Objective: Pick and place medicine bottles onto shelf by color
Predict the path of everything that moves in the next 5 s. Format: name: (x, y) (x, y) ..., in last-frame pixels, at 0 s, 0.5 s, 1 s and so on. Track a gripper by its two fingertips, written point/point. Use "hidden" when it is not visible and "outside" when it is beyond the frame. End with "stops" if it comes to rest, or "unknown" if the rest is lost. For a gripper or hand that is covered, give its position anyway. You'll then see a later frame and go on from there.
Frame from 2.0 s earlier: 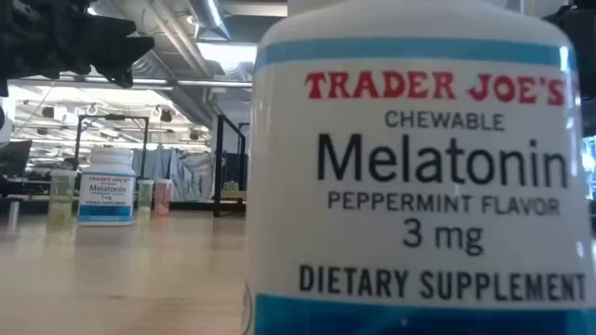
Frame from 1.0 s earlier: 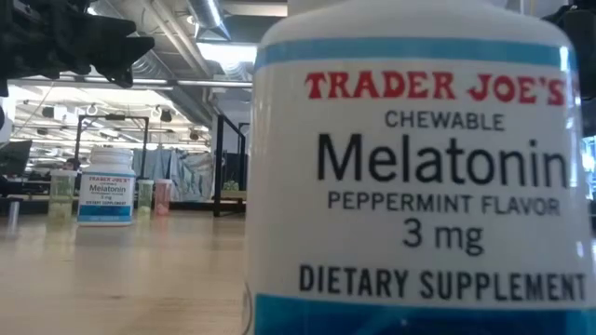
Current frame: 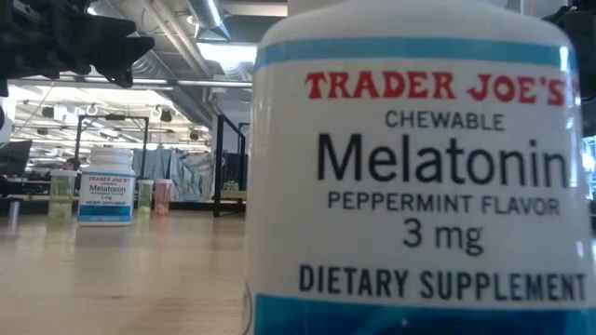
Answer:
robot's left gripper: (149, 39)/(132, 25) (149, 39)/(132, 25) (148, 7)/outside (177, 25)/(166, 2) (148, 75)/(152, 57) (115, 112)/(121, 102) (118, 112)/(125, 101) (145, 106)/(153, 92) (135, 110)/(143, 98) (121, 112)/(129, 100) (112, 128)/(124, 116)
robot's right gripper: (467, 68)/(460, 84) (497, 50)/(472, 70) (498, 55)/(473, 73) stops

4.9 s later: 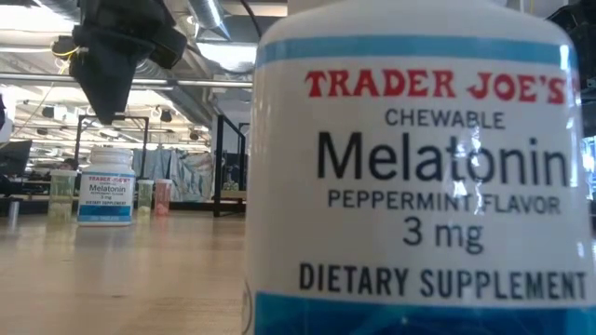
white melatonin bottle with blue label: (107, 186) (107, 186) (107, 186) (107, 186) (106, 186) (104, 183) (157, 130) hidden hidden hidden hidden
robot's left gripper: (111, 125)/(122, 113) (114, 151)/(124, 146) (109, 161)/(118, 159) (109, 166)/(118, 167) (109, 169)/(117, 169) (107, 169)/(113, 168) (149, 123)/(156, 116) (239, 38)/(247, 24) (281, 46)/(287, 39) (273, 111)/(279, 108) (267, 145)/(272, 144)

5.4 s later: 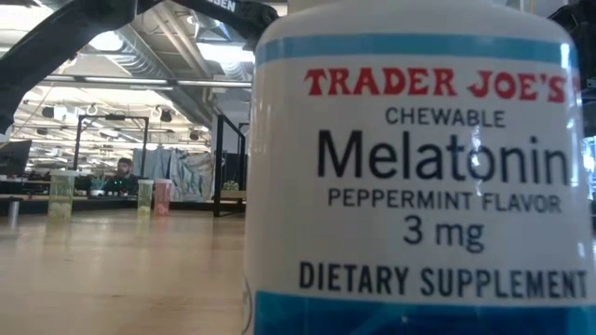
robot's left gripper: (269, 151)/(272, 150) (268, 151)/(271, 151) (265, 153)/(269, 153) (263, 153)/(267, 153) (265, 153)/(267, 153) (264, 158)/(266, 159) (263, 159)/(265, 159) (263, 158)/(265, 159) (263, 158)/(264, 159) (263, 139)/(264, 140) (269, 82)/(270, 76)
robot's right gripper: (497, 55)/(473, 73) (473, 67)/(462, 80) (462, 80)/(460, 87) stops

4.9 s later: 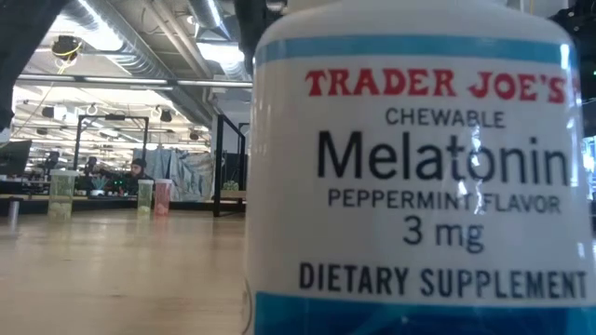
robot's left gripper: (268, 92)/(269, 89) (271, 42)/(268, 29) (234, 52)/(234, 38) (222, 70)/(223, 65) (191, 76)/(190, 72) (170, 64)/(171, 61) (156, 46)/(160, 40) (146, 34)/(143, 24) (121, 16)/(105, 0) (99, 1)/outside (98, 1)/outside
robot's right gripper: (462, 79)/(460, 87) (462, 80)/(460, 87) (462, 80)/(460, 87) (470, 66)/(460, 83) (494, 45)/(473, 68) (544, 30)/(497, 54) outside/(589, 8) outside outside outside outside

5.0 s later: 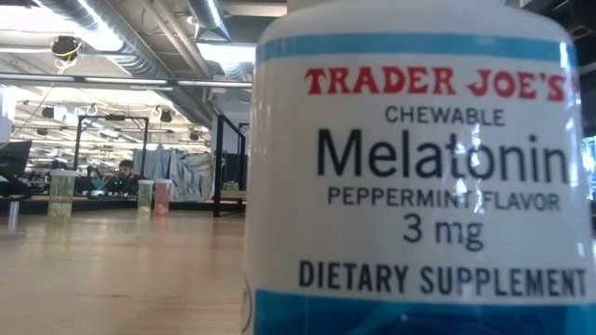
robot's left gripper: (98, 1)/outside (98, 1)/outside (98, 1)/outside (97, 1)/outside (97, 1)/outside (96, 1)/outside (95, 1)/outside (96, 1)/outside (102, 0)/outside outside outside
robot's right gripper: outside outside outside outside outside outside outside outside (323, 35)/(322, 42) (295, 80)/(298, 86) (300, 101)/(305, 105)

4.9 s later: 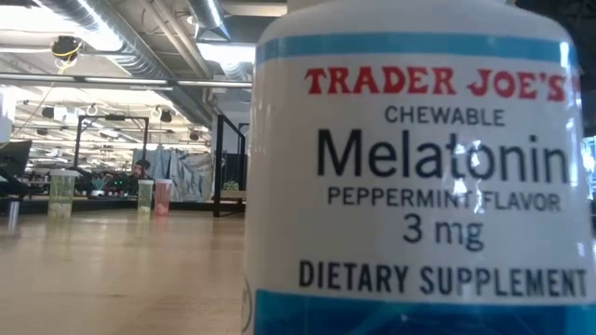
robot's right gripper: (301, 98)/(306, 102) (301, 121)/(306, 125) (304, 138)/(308, 140) (311, 151)/(314, 153) (304, 153)/(307, 155) (303, 153)/(306, 154) (304, 155)/(307, 156) (303, 157)/(306, 158) (305, 169)/(308, 169) stops

